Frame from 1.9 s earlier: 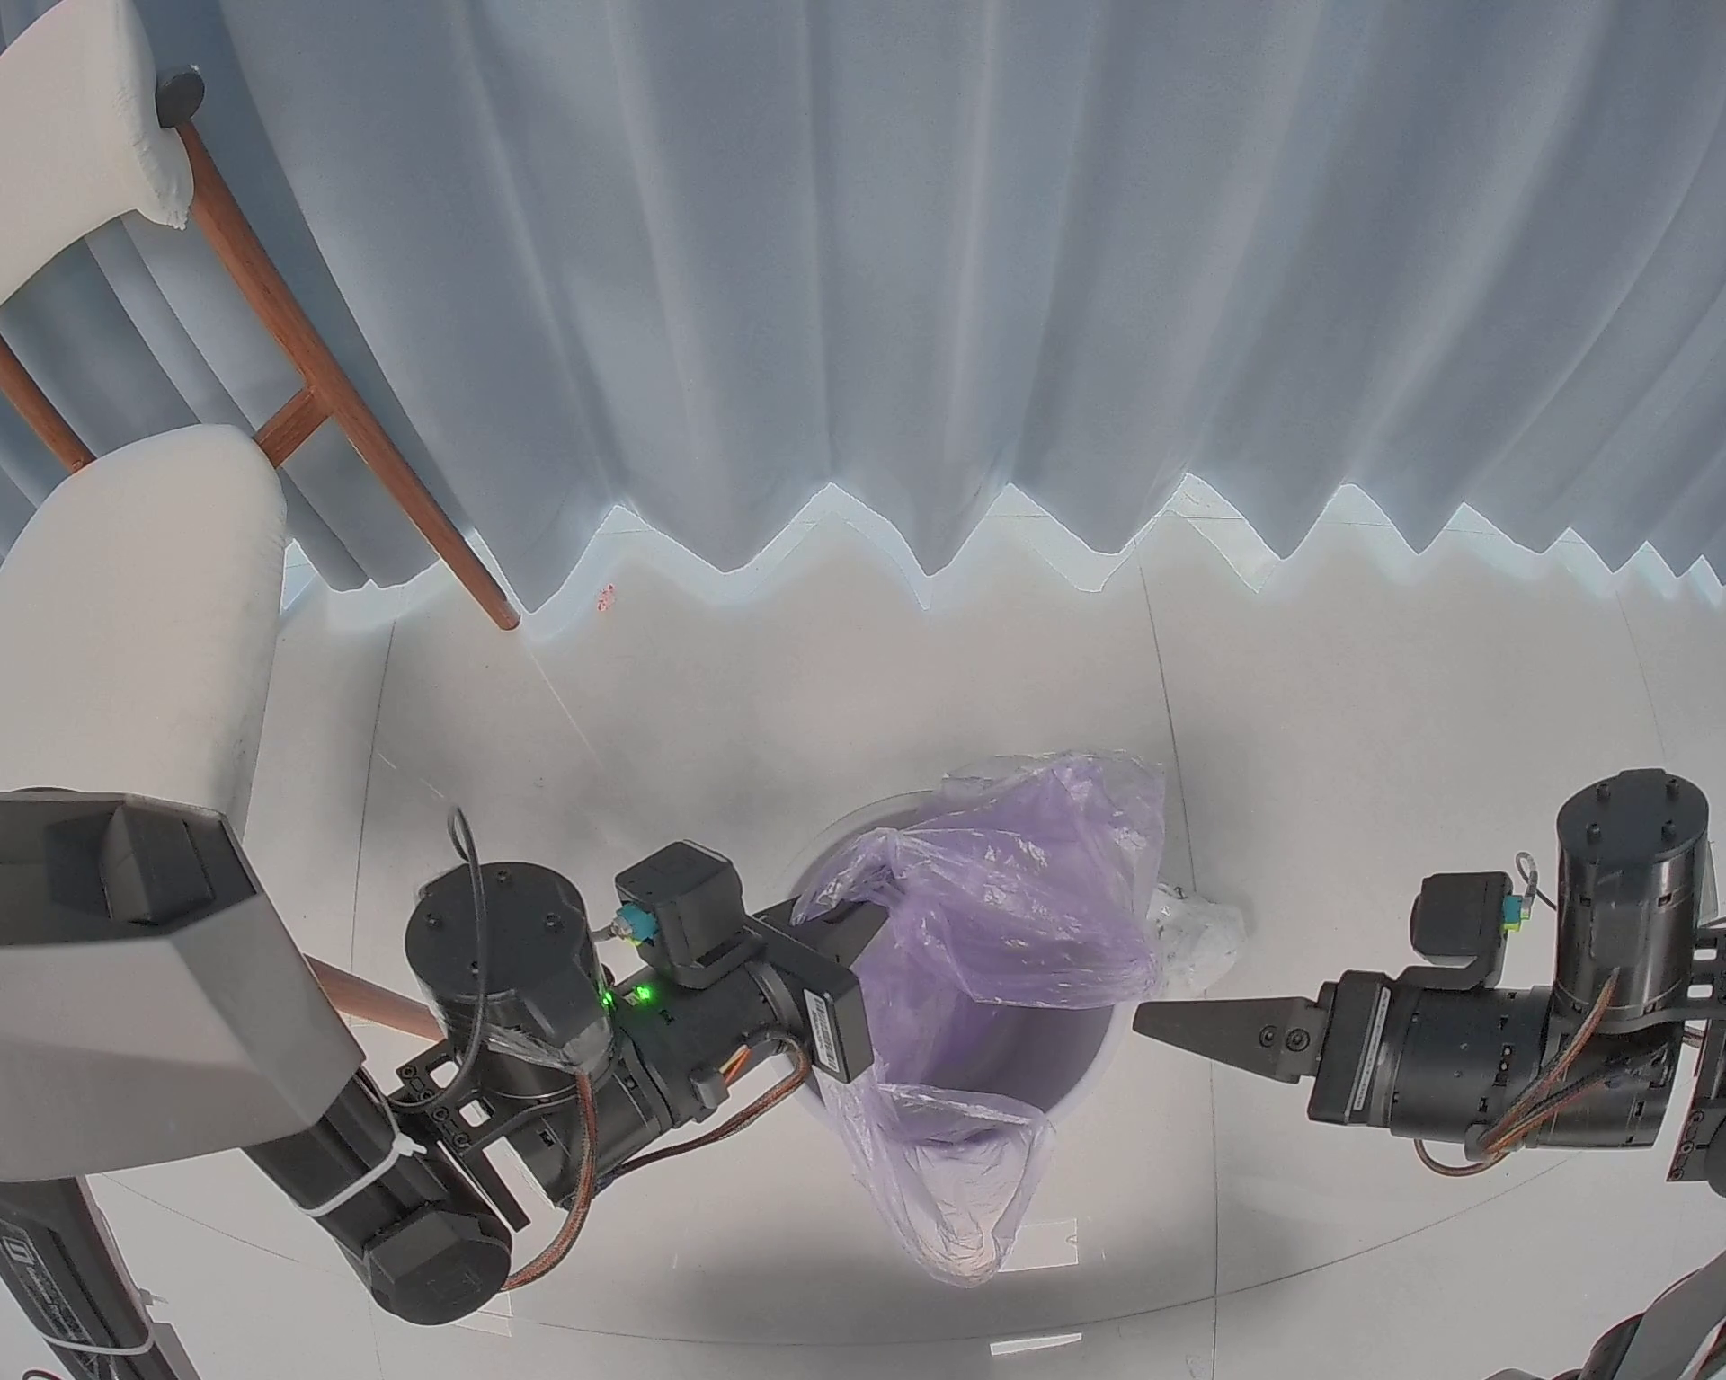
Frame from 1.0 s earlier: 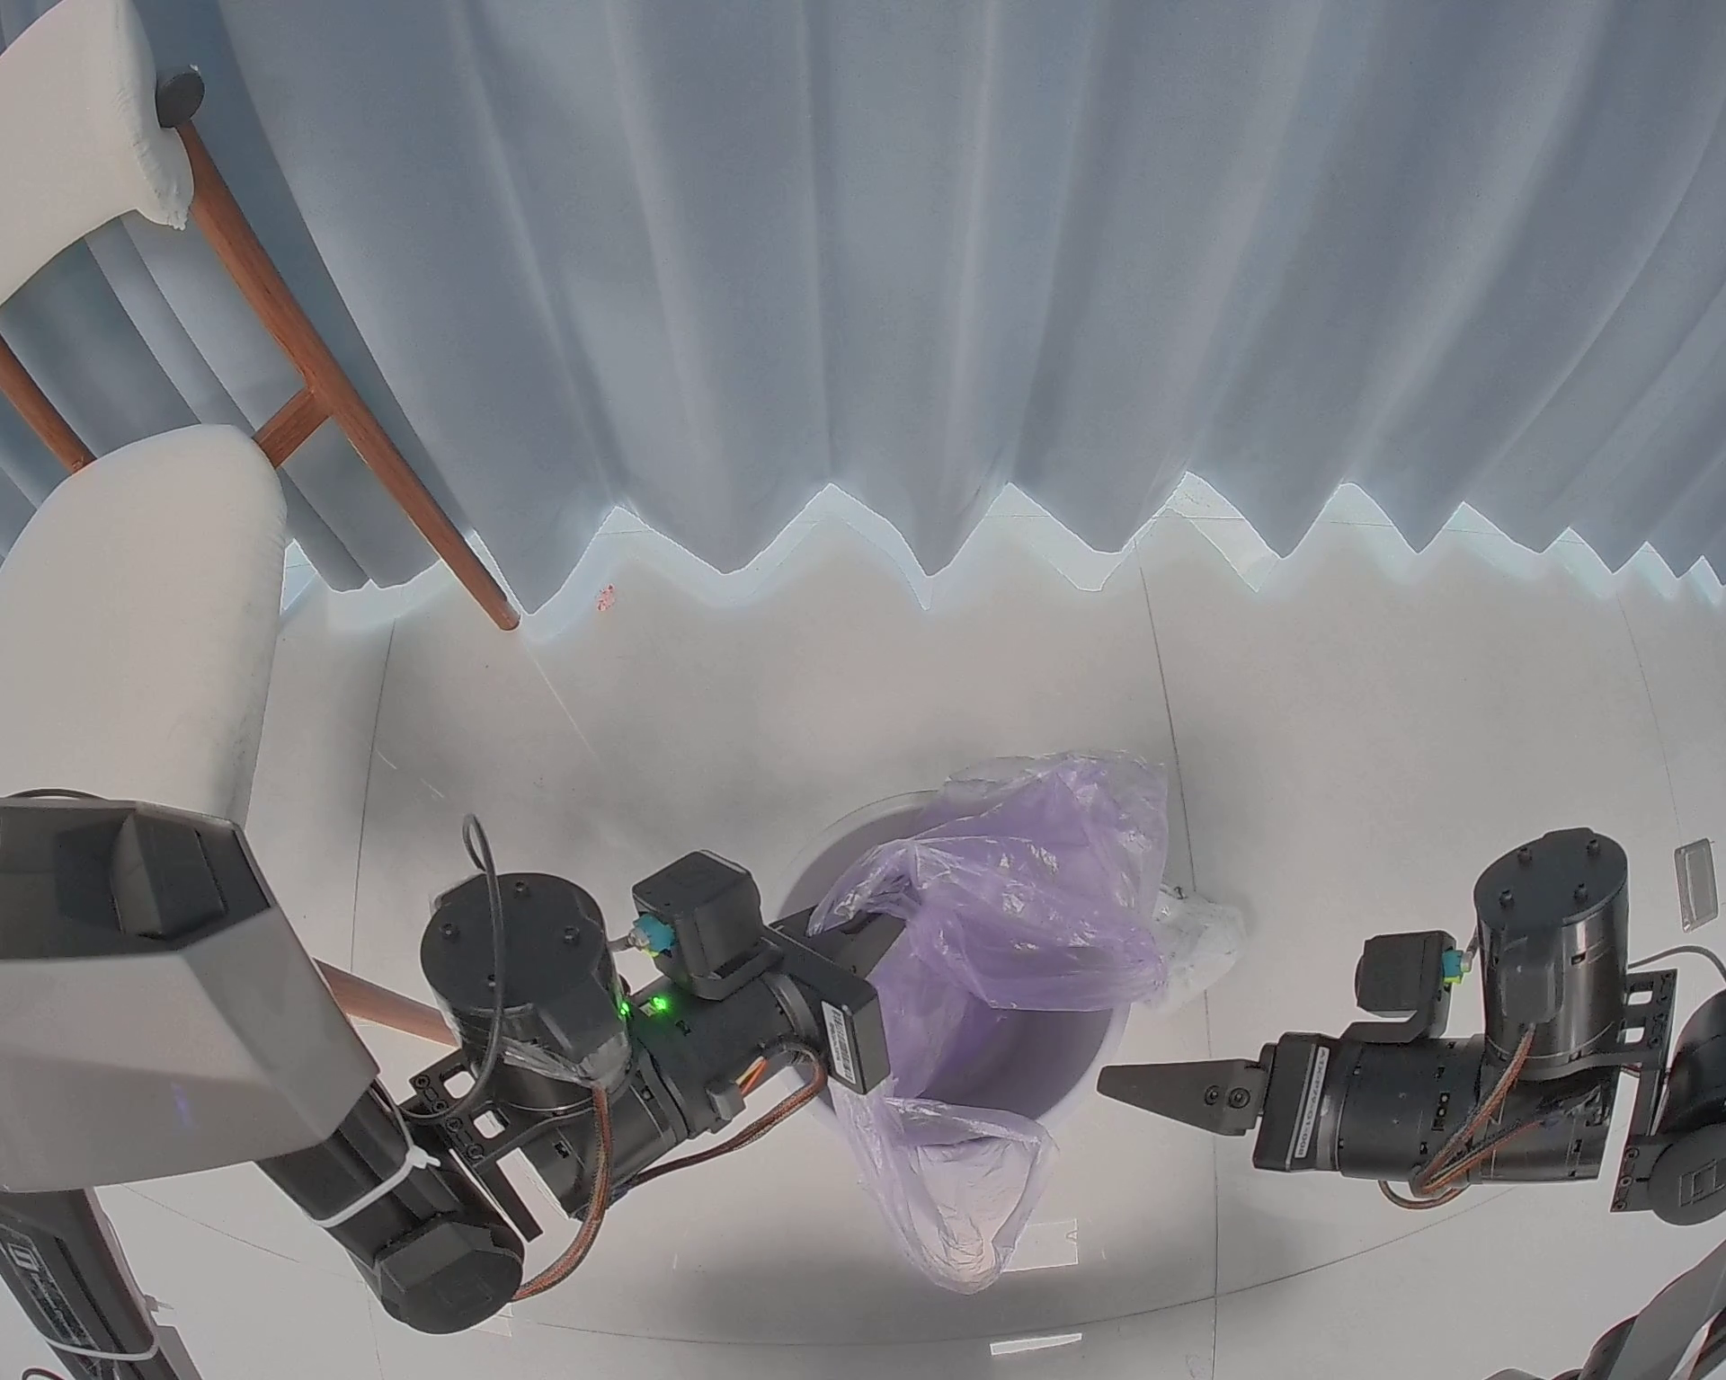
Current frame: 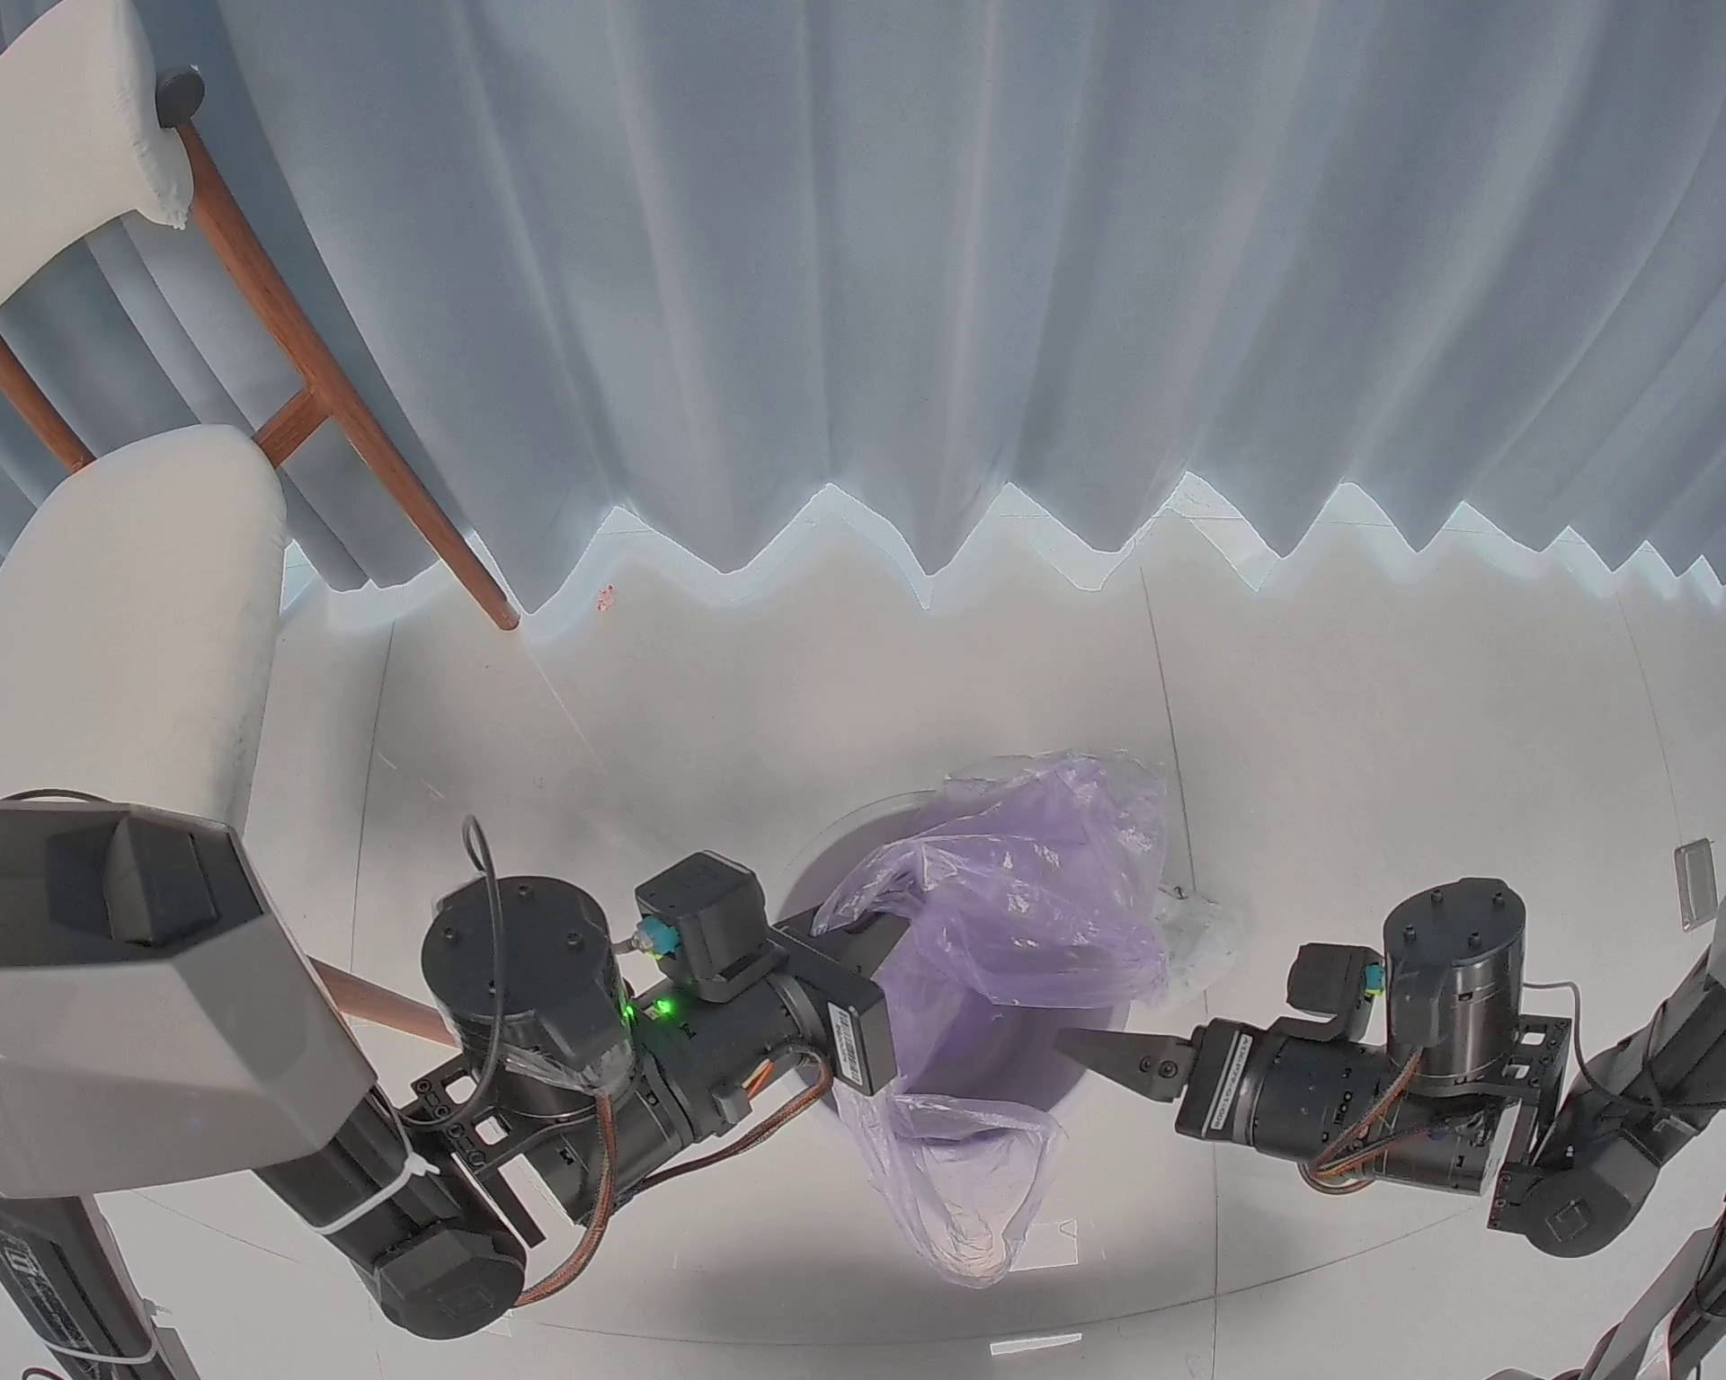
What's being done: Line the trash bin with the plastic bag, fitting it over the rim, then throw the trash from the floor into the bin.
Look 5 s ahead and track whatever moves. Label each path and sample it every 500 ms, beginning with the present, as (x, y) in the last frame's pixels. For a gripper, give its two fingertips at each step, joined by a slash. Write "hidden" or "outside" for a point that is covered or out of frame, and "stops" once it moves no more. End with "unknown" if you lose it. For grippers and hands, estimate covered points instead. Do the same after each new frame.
purple plastic bag: (990, 984) (992, 981) (1001, 973) (1012, 969) (1024, 963) (1020, 967) (1023, 965) (1027, 963) (1018, 964) (1006, 966) (995, 967)
robot's left gripper: (908, 880)/(917, 883) (916, 879)/(925, 883) (931, 873)/(940, 876) (941, 857)/(951, 861) (964, 831)/(974, 835) (962, 839)/(972, 843) (961, 842)/(976, 847) (858, 783)/(1038, 839) (753, 758)/(937, 828) (693, 833)/(871, 920) (722, 964)/(886, 1086)
robot's right gripper: (1068, 1045)/(1167, 1068) (1084, 910)/(1171, 951) (1094, 880)/(1178, 925) (1093, 878)/(1175, 922) (1092, 881)/(1175, 925) (1136, 897)/(1141, 899) (1143, 883)/(1147, 886) (1149, 870)/(1154, 873) stops

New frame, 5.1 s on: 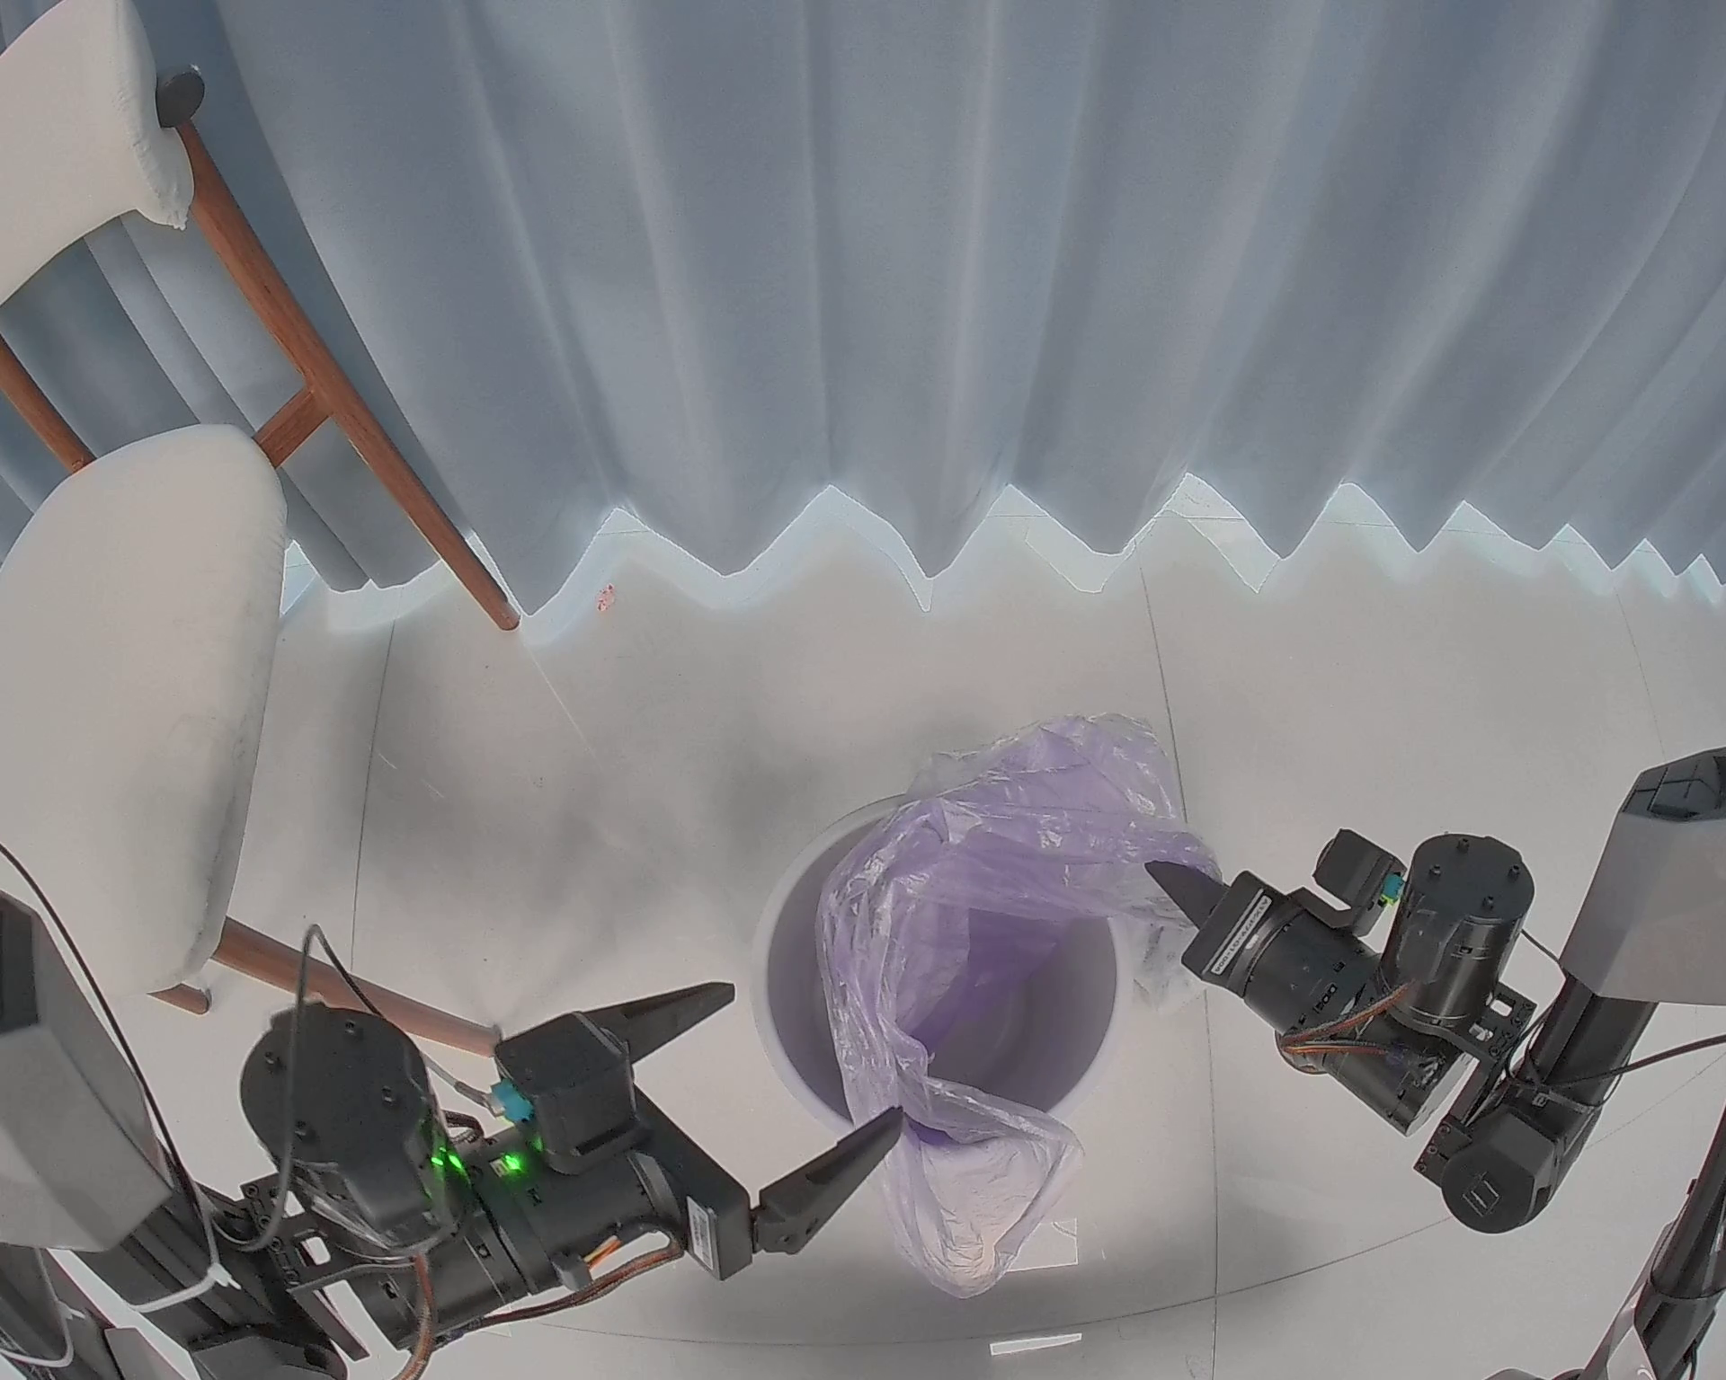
purple plastic bag: (992, 968) (991, 966) (988, 956) (978, 914) (967, 880) (950, 868) (953, 873) (981, 861) (976, 852) (917, 838) (909, 898)
robot's left gripper: (731, 993)/(891, 1115) (768, 1080)/(915, 1179) (786, 1081)/(928, 1167) (865, 1077)/(873, 1081) (839, 937)/(847, 938) (817, 920)/(824, 919) (835, 971)/(843, 971) (902, 869)/(909, 868) (845, 843)/(851, 842) (720, 833)/(727, 833) (731, 862)/(738, 863)
robot's right gripper: (1158, 866)/(1162, 868) (1158, 872)/(1162, 874) (1156, 875)/(1161, 877) (1156, 889)/(1160, 891) (1151, 902)/(1155, 904) (1140, 910)/(1145, 911) (1132, 920)/(1137, 921) (1157, 899)/(1161, 900) (1130, 930)/(1133, 932) (1070, 966)/(1072, 969) (997, 1069)/(999, 1071)

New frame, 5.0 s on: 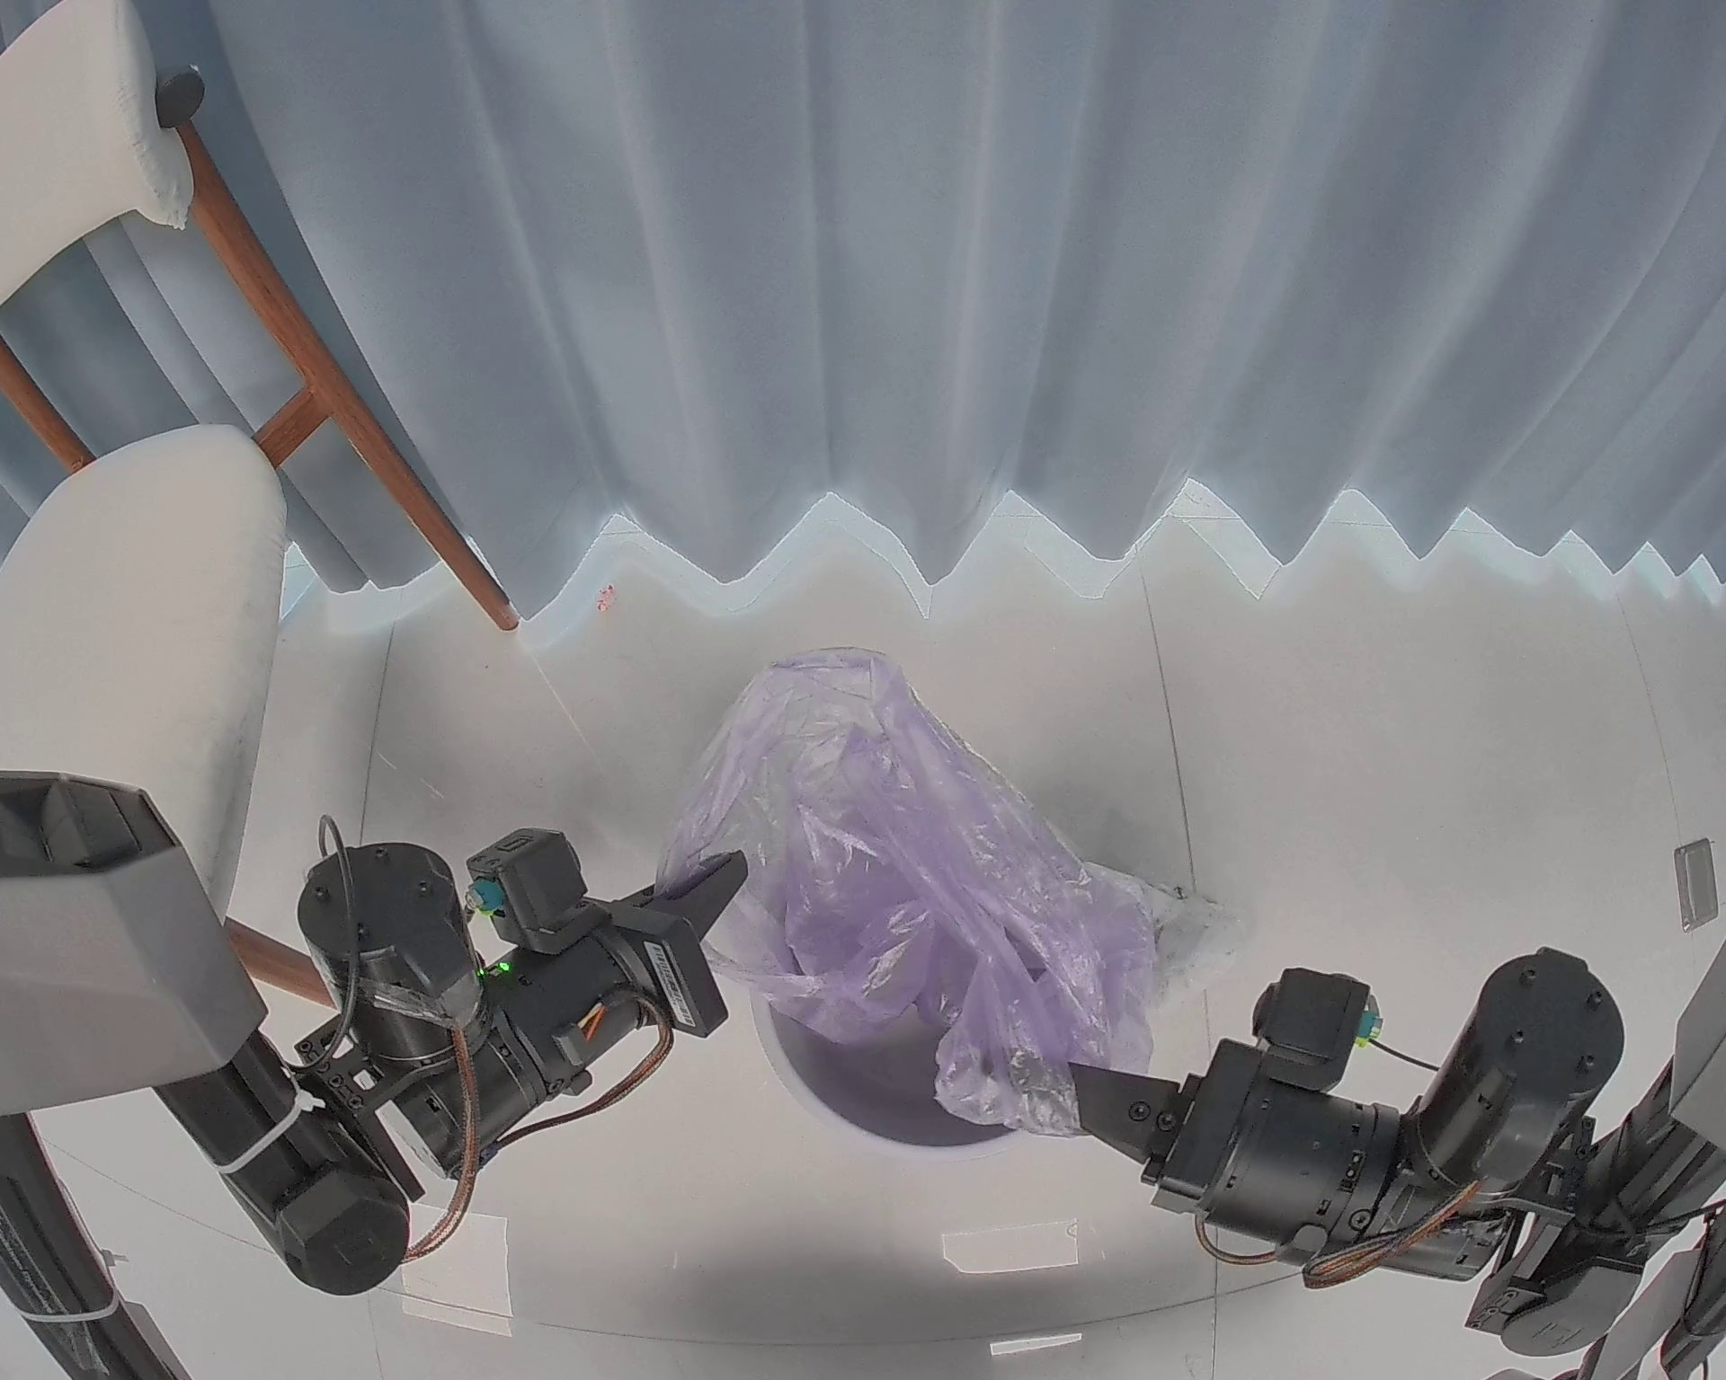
purple plastic bag: (909, 898) (874, 822) (876, 831) (915, 909) (947, 952) (947, 943) (912, 924) stops
robot's left gripper: (731, 862)/(738, 863) (719, 847)/(726, 848) (693, 825)/(700, 826) (707, 916)/(714, 918) (687, 978)/(694, 980) (705, 1080)/(711, 1083) (729, 1103)/(736, 1107) (744, 1117)/(750, 1121) (752, 1125)/(758, 1129) stops
robot's right gripper: (997, 1069)/(999, 1071) (895, 935)/(898, 938) (927, 934)/(930, 937) (1038, 994)/(1042, 997) (1175, 908)/(1179, 911) (1157, 741)/(1160, 745) (1088, 744)/(1092, 746) (1052, 803)/(1120, 843) (985, 928)/(1065, 948) (926, 925)/(1015, 946) (886, 889)/(979, 915)

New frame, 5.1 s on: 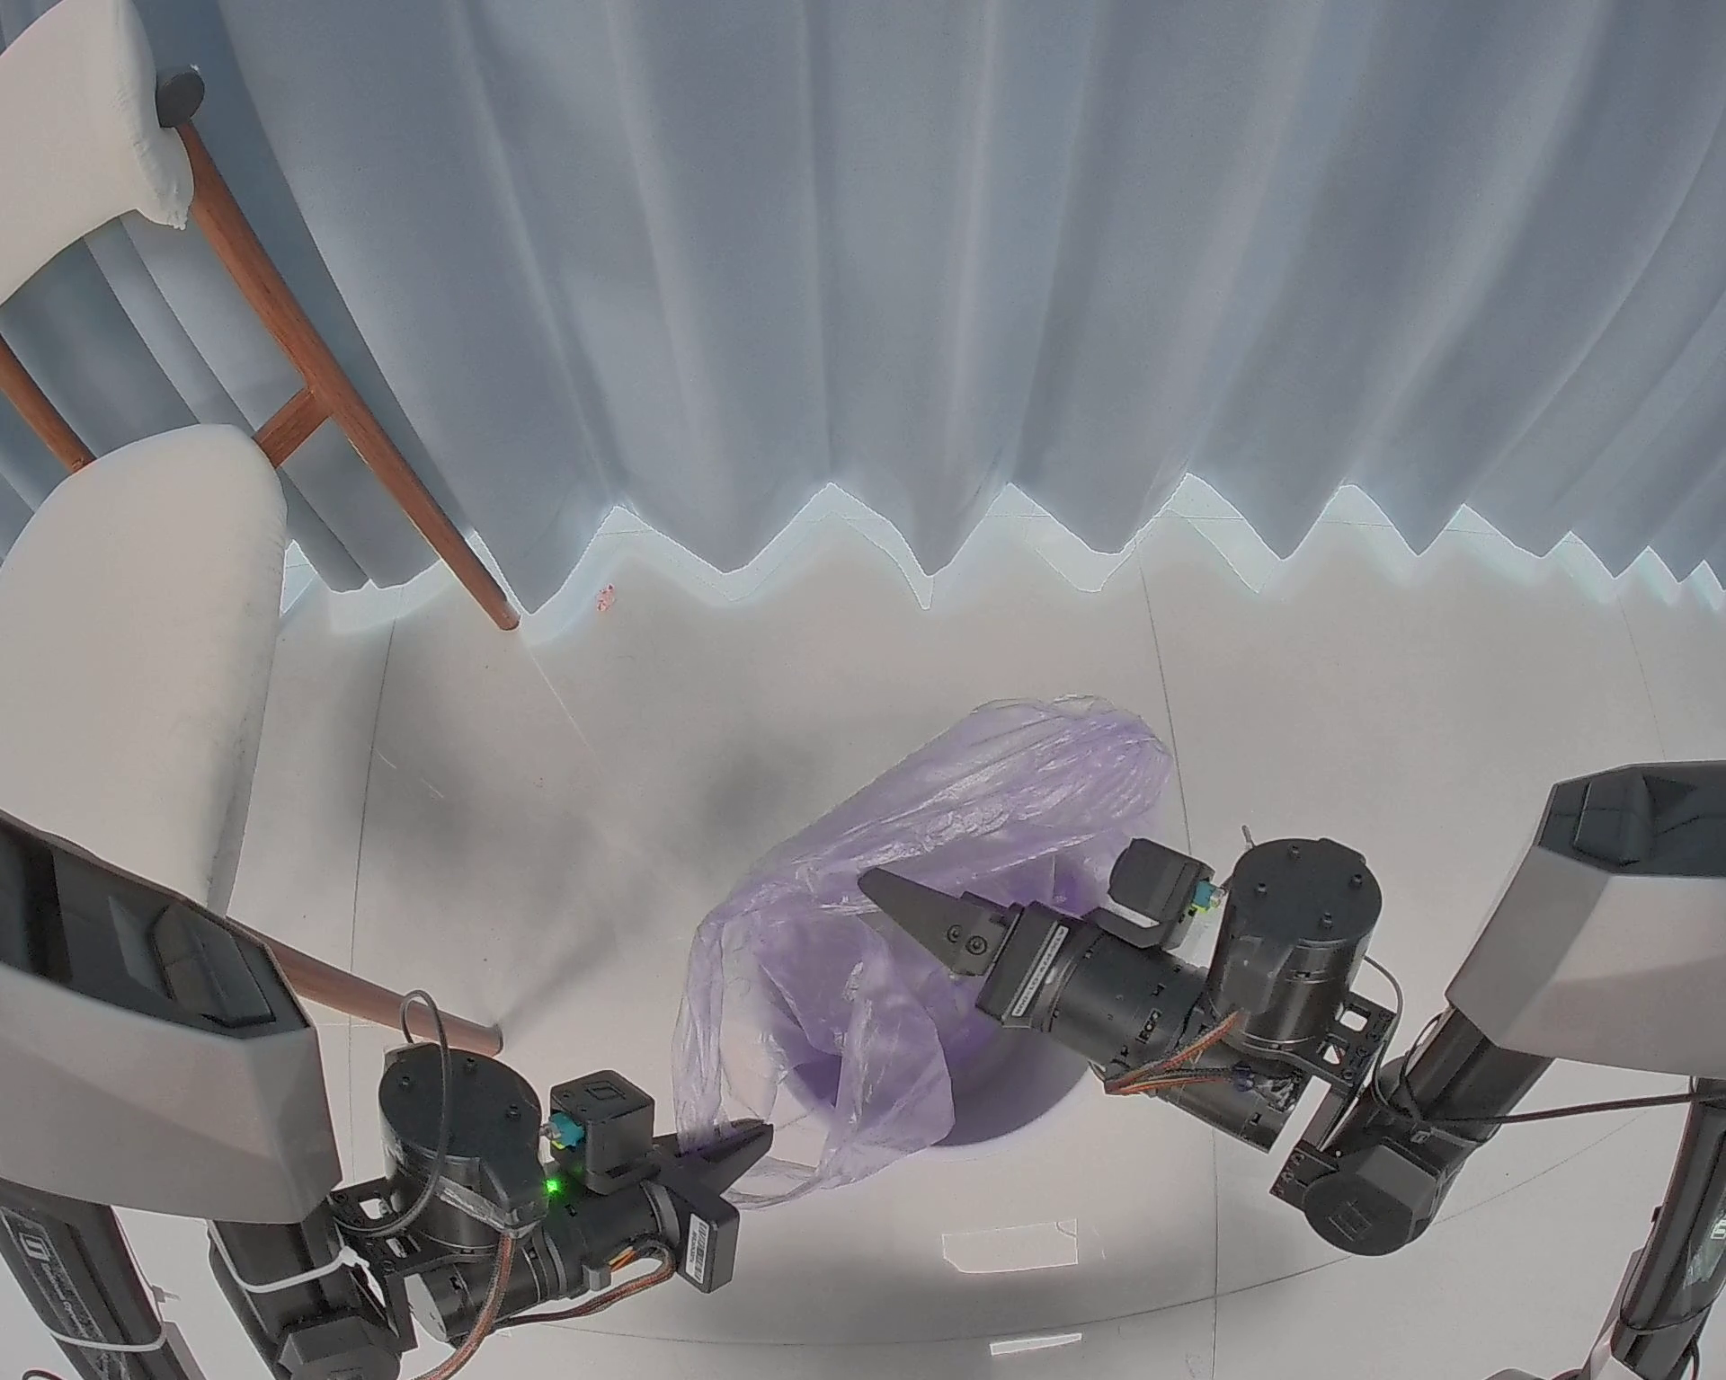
purple plastic bag: (917, 930) (917, 925) (923, 929) (962, 948) (1012, 963) (1017, 993) (1007, 1030) (987, 1072) (967, 1113) (958, 1122) (953, 1124)
robot's left gripper: (758, 1130)/(765, 1134) (757, 1121)/(764, 1125) (755, 1118)/(762, 1123) (740, 1110)/(747, 1114) (702, 1079)/(708, 1082) (687, 1100)/(694, 1103) (662, 1156)/(668, 1160) (657, 1191)/(664, 1194) (647, 1192)/(653, 1195) (642, 1182)/(648, 1185) (634, 1163)/(641, 1166)
robot's right gripper: (874, 882)/(969, 910) (845, 881)/(938, 907) (905, 905)/(911, 906) (1038, 973)/(1042, 975) (1161, 1008)/(1162, 1011) (1154, 1132)/(1155, 1134) (1132, 1211)/(1134, 1212) (1121, 1242)/(1124, 1243) (1119, 1258)/(1123, 1259) (1121, 1265)/(1125, 1266) (1129, 1254)/(1133, 1255)

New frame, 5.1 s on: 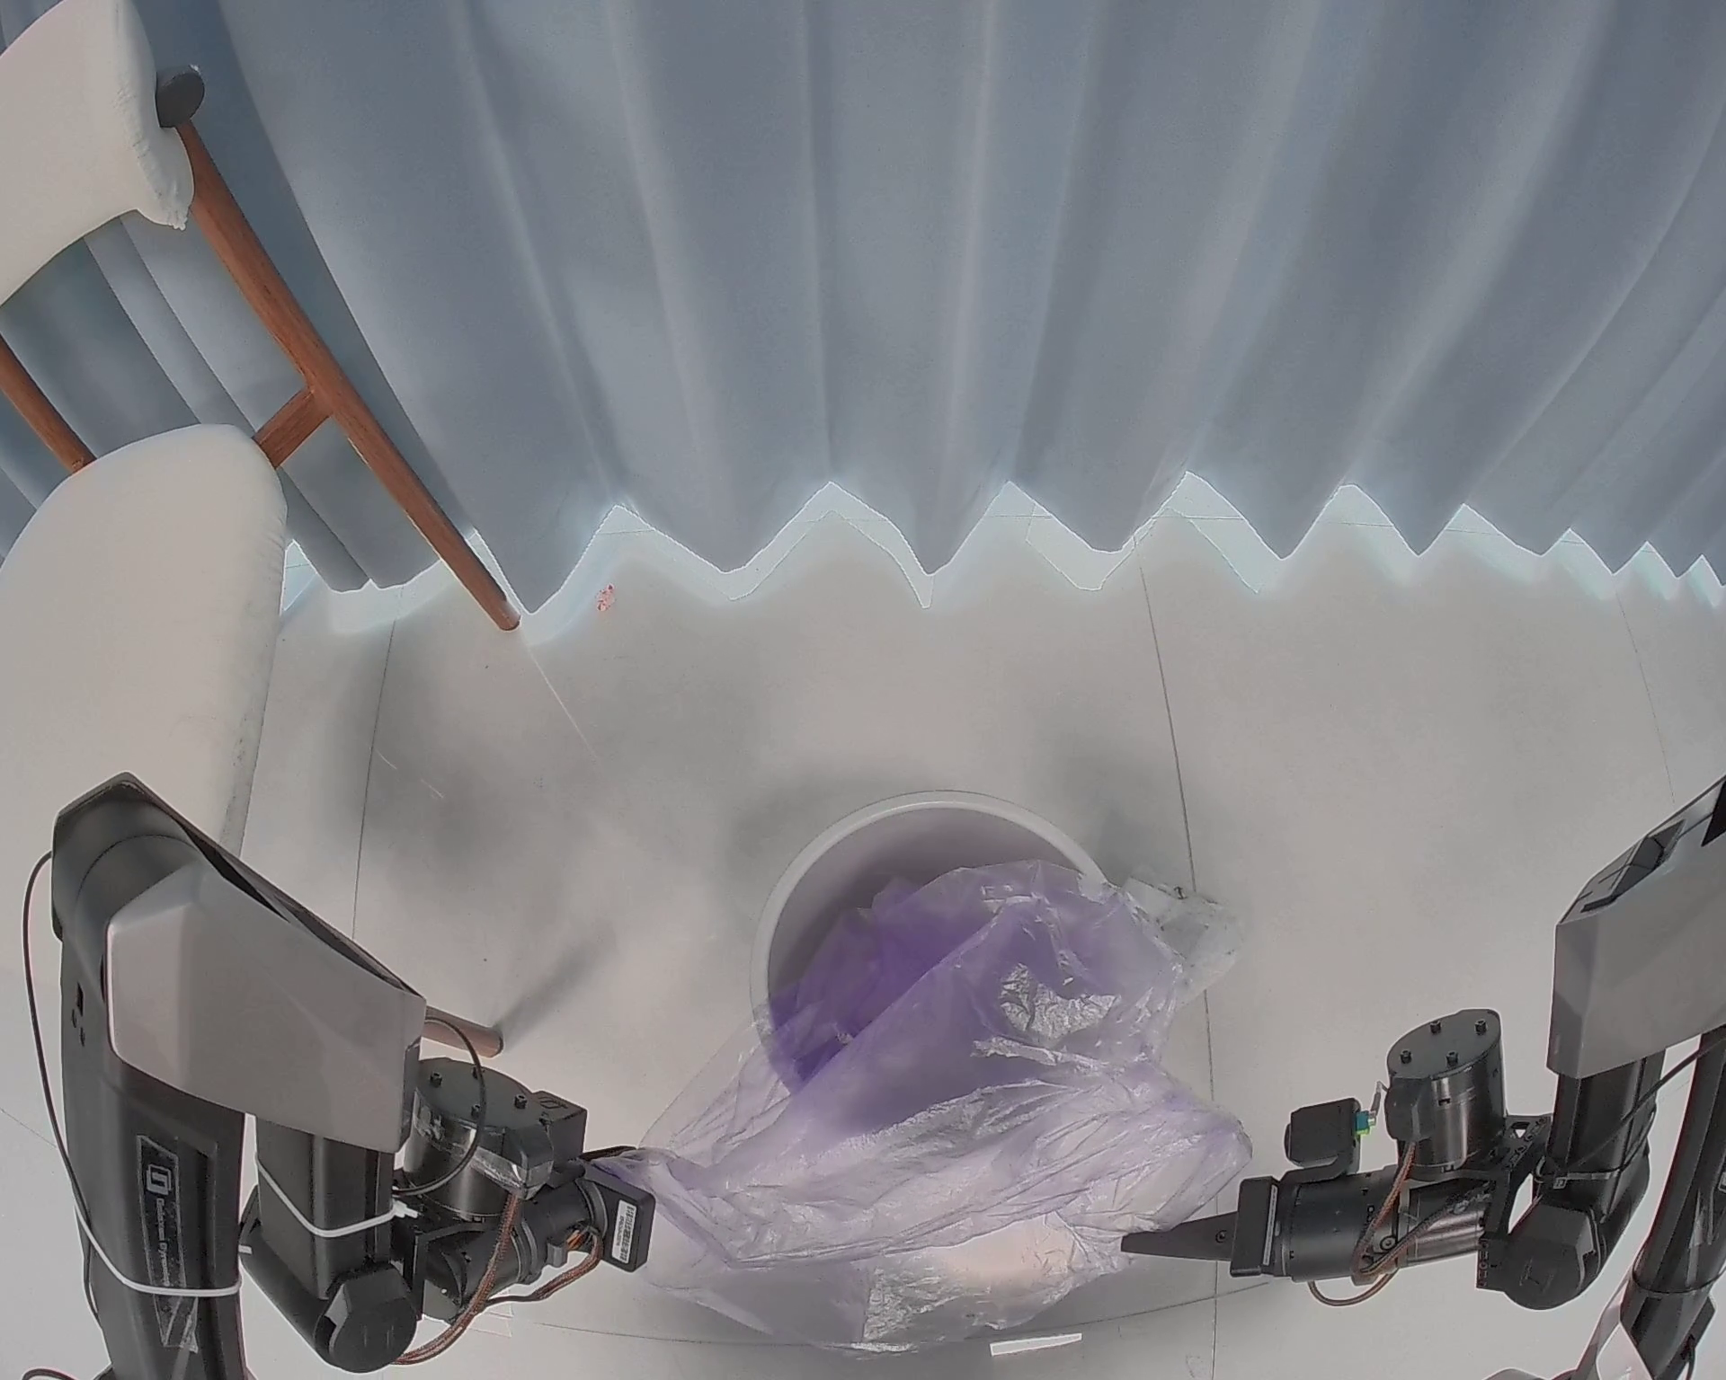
purple plastic bag: (952, 1124) (952, 1107) (950, 1085) (948, 1054) (951, 1024) stops
robot's left gripper: (632, 1156)/(638, 1159) (631, 1122)/(637, 1124) (630, 1080)/(636, 1081) (639, 1026)/(646, 1028) (652, 983)/(658, 984) (645, 961)/(651, 962) (648, 973)/(654, 973) (575, 976)/(702, 996) (524, 966)/(660, 1004) (567, 813)/(733, 879) (550, 763)/(723, 834)
robot's right gripper: (1133, 1249)/(1138, 1249) (1162, 1220)/(1166, 1221) (1174, 1189)/(1177, 1190) (1174, 1176)/(1178, 1177) (1180, 1124)/(1185, 1125) (1193, 1081)/(1197, 1083) (1197, 1083)/(1201, 1084) (1195, 1085)/(1200, 1086) (1193, 1093)/(1197, 1094) (1174, 1098)/(1205, 1104) (1127, 1157)/(1213, 1159)

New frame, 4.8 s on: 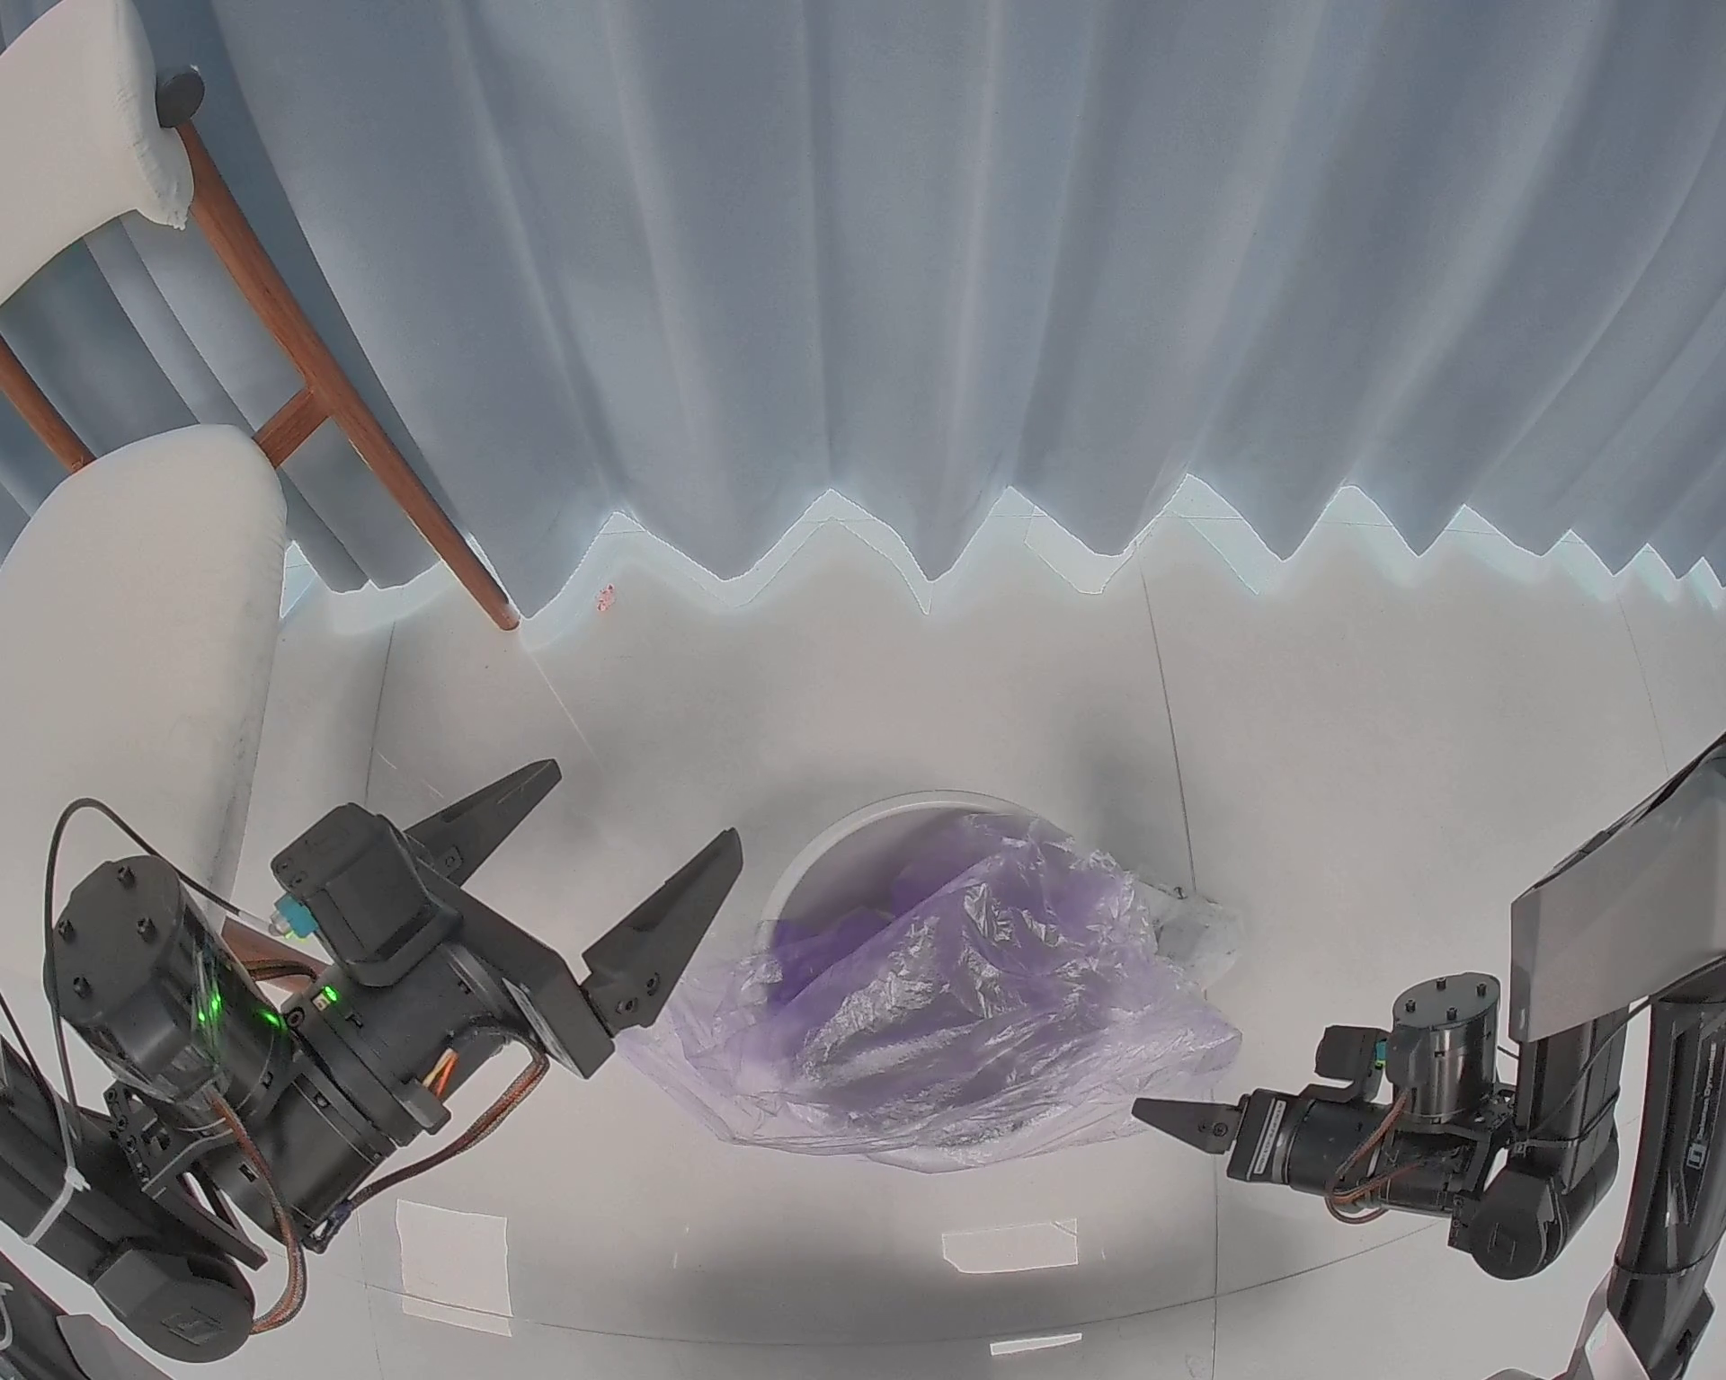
robot's left gripper: (554, 772)/(726, 844) (552, 767)/(726, 840) (595, 815)/(772, 900) (603, 824)/(779, 911) (629, 858)/(812, 949) (644, 881)/(826, 974) (644, 882)/(823, 969) (637, 867)/(815, 947) (617, 824)/(797, 897) (613, 818)/(793, 888) (629, 765)/(794, 780)
robot's right gripper: (1143, 1115)/(1225, 1126) (1104, 1164)/(1195, 1156) (1067, 1147)/(1141, 1160) (1016, 1139)/(1087, 1178) (1004, 1143)/(1078, 1181) (1000, 1124)/(1074, 1162) (1020, 1052)/(1080, 1097) (1004, 1147)/(1077, 1176) (980, 1096)/(1061, 1137) (965, 1012)/(1040, 1061) (941, 862)/(1014, 910)

